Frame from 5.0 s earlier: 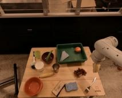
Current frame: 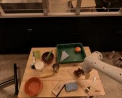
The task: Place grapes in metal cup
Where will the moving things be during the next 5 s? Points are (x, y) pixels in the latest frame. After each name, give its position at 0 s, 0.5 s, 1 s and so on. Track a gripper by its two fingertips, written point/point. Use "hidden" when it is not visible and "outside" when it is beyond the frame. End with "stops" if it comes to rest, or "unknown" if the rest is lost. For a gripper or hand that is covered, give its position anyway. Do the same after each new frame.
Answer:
bunch of dark red grapes: (80, 73) (79, 72) (79, 71) (79, 70) (78, 70) (78, 69) (77, 68) (77, 67) (76, 67) (76, 66) (75, 65)
robot's right gripper: (86, 77)/(79, 65) (85, 77)/(79, 65) (85, 77)/(79, 65) (85, 77)/(79, 65) (84, 77)/(79, 65) (84, 77)/(79, 66) (82, 74)/(80, 69) (81, 71)/(81, 70) (80, 68)/(80, 67) (79, 64)/(79, 63) (78, 62)/(77, 61)

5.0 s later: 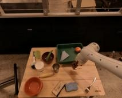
bunch of dark red grapes: (75, 65) (74, 65) (74, 64) (73, 64) (72, 63) (71, 63) (70, 62) (69, 62) (68, 61) (68, 61) (67, 60)
robot's right gripper: (78, 62)/(77, 61) (77, 61)/(76, 60) (76, 59)/(76, 59) (76, 58)/(75, 58) (76, 57)/(76, 56) (77, 55)/(77, 55) (77, 54)/(77, 54) (75, 55)/(75, 55) (71, 56)/(70, 56) (68, 57)/(67, 57) (68, 57)/(67, 57)

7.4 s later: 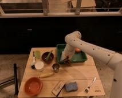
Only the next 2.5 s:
bunch of dark red grapes: (67, 61) (64, 62) (60, 63) (57, 64) (56, 65) (56, 65)
robot's right gripper: (67, 58)/(67, 57) (63, 59)/(62, 58) (61, 59)/(60, 59) (56, 61)/(56, 61) (55, 62)/(54, 62) (56, 62)/(52, 62)

